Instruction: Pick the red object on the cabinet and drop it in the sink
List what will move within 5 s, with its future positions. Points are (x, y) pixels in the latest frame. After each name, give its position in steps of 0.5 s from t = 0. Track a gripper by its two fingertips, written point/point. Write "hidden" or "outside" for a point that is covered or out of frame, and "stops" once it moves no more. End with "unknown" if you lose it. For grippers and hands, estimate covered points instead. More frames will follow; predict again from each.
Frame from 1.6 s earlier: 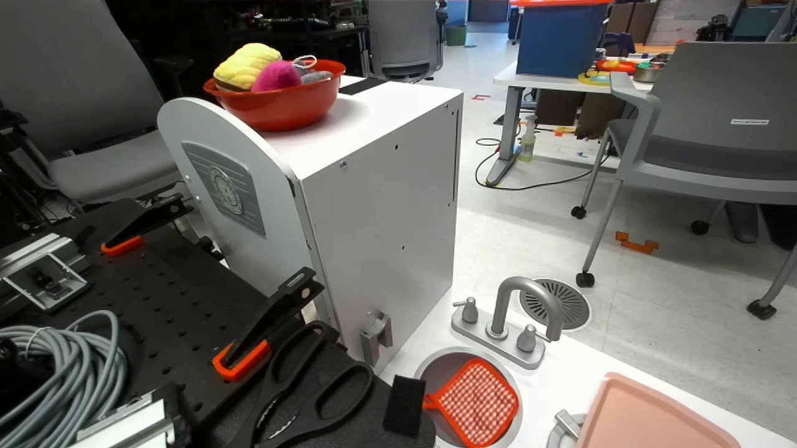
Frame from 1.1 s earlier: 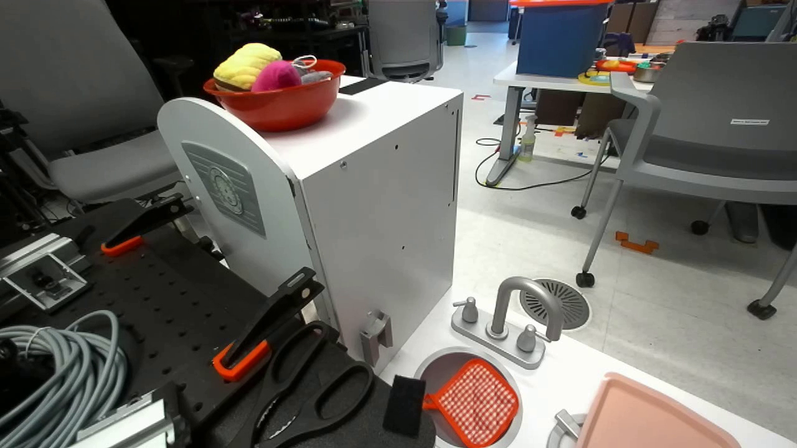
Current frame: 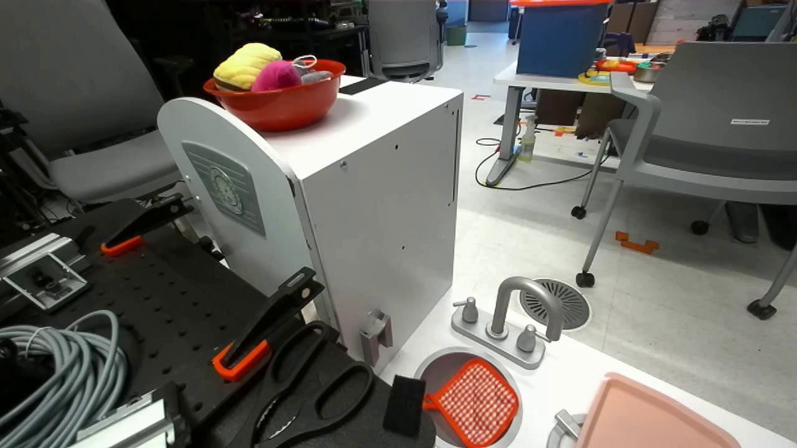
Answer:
black two-finger gripper: outside outside outside outside outside outside outside outside (233, 19)/(300, 22) (228, 38)/(293, 41) (224, 44)/(287, 48)

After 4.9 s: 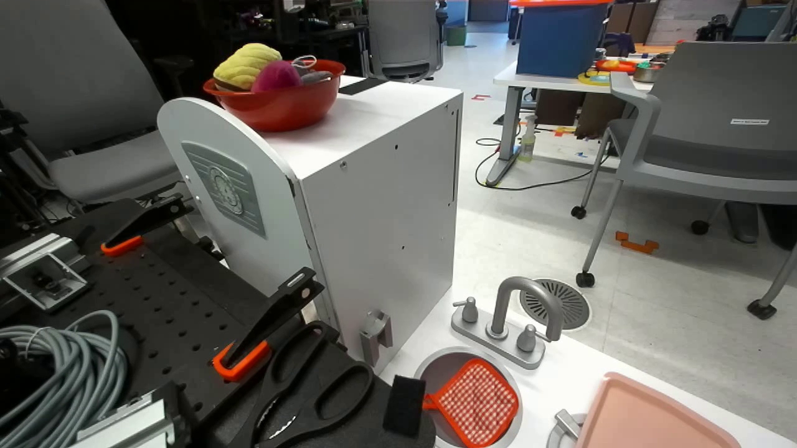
magenta plush radish with green leaves: (276, 82) (276, 82) (276, 82) (276, 82) (276, 82) (276, 82) (267, 83) (259, 84) (251, 85) (244, 86) (244, 86)
red plastic bowl: (275, 96) (275, 96) (275, 96) (275, 96) (275, 96) (275, 96) (269, 96) (264, 97) (258, 97) stops
gray plush toy with white loop: (309, 78) (309, 78) (309, 78) (309, 78) (309, 78) (308, 78) (302, 80) (297, 81) (291, 82) stops
black two-finger gripper: (224, 44)/(288, 47) (224, 46)/(286, 50) (224, 46)/(286, 50) (224, 46)/(286, 50) (224, 49)/(285, 53) (224, 60)/(283, 65) (225, 64)/(290, 68) (227, 68)/(297, 71) (228, 72)/(302, 73) (225, 72)/(300, 74) (227, 73)/(296, 76)

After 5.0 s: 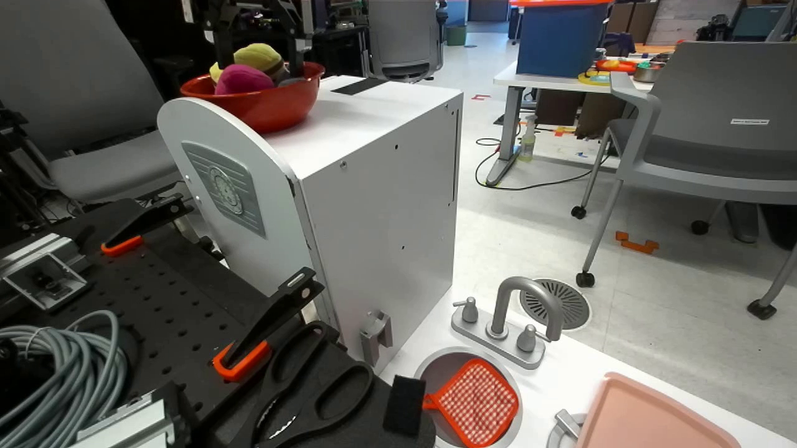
magenta plush radish with green leaves: (244, 86) (243, 87) (242, 85) (233, 70) (225, 56) (217, 42) (221, 30) (236, 16) (252, 7) (274, 11) (320, 17)
yellow and brown plush toy: (247, 68) (245, 69) (247, 70) (242, 75) (237, 80) (233, 85) stops
gray plush toy with white loop: (285, 83) (285, 82) (285, 81) (283, 79) (282, 77) (280, 75) (282, 73) (284, 80) (267, 85) stops
black two-finger gripper: (227, 73)/(296, 76) (241, 79)/(272, 87) (248, 81)/(261, 87) (241, 64)/(253, 70) (233, 48)/(245, 52) (227, 31)/(237, 35) (229, 16)/(239, 19) (234, 0)/(244, 0) outside outside outside

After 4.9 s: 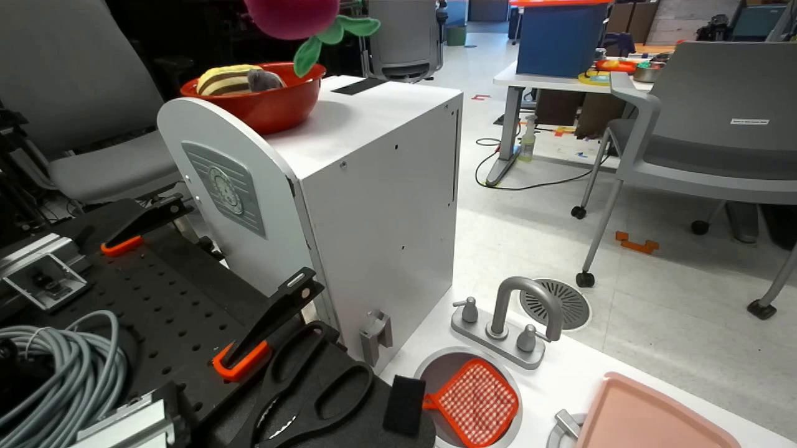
magenta plush radish with green leaves: (303, 17) (367, 16) (377, 11) (368, 32) (408, 98) (413, 238) (417, 378) (416, 398) stops
black two-finger gripper: outside outside outside (365, 11)/(378, 13) (324, 20)/(389, 21) (320, 23)/(390, 22) (316, 27)/(391, 22) (312, 28)/(387, 23) (308, 17)/(382, 12) (306, 6)/(380, 1) outside

